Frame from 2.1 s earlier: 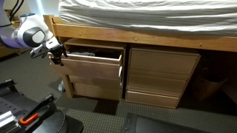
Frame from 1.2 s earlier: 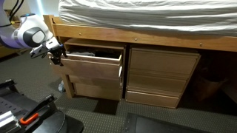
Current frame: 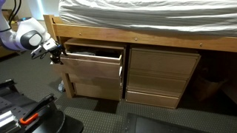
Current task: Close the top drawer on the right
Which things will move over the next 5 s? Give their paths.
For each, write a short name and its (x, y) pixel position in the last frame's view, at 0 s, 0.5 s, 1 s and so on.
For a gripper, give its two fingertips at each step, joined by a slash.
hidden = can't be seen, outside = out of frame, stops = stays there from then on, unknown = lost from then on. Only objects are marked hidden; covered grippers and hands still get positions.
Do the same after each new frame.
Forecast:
gripper: (63, 64)/(66, 56) (62, 58)/(66, 50) (61, 57)/(65, 49) (59, 60)/(62, 52) (57, 66)/(61, 57) (67, 68)/(69, 59) (67, 67)/(69, 57) (62, 63)/(63, 54) (62, 63)/(64, 54) (65, 62)/(66, 53) (68, 55)/(69, 46)

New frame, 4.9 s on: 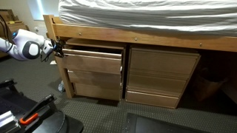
gripper: (68, 55)/(69, 46) (67, 55)/(68, 46) (65, 55)/(67, 46) (61, 54)/(64, 46) (60, 54)/(62, 46) (60, 51)/(64, 43) (59, 53)/(64, 46) (53, 53)/(58, 46) (52, 54)/(57, 47) (50, 61)/(56, 54) (51, 61)/(56, 53)

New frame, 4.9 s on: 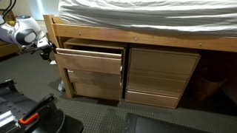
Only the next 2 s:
wooden drawer: (90, 60) (90, 60) (90, 60) (92, 58) (94, 56)
gripper: (51, 61)/(56, 54) (56, 61)/(60, 53) (57, 61)/(61, 53) (62, 59)/(64, 51) (67, 64)/(69, 57)

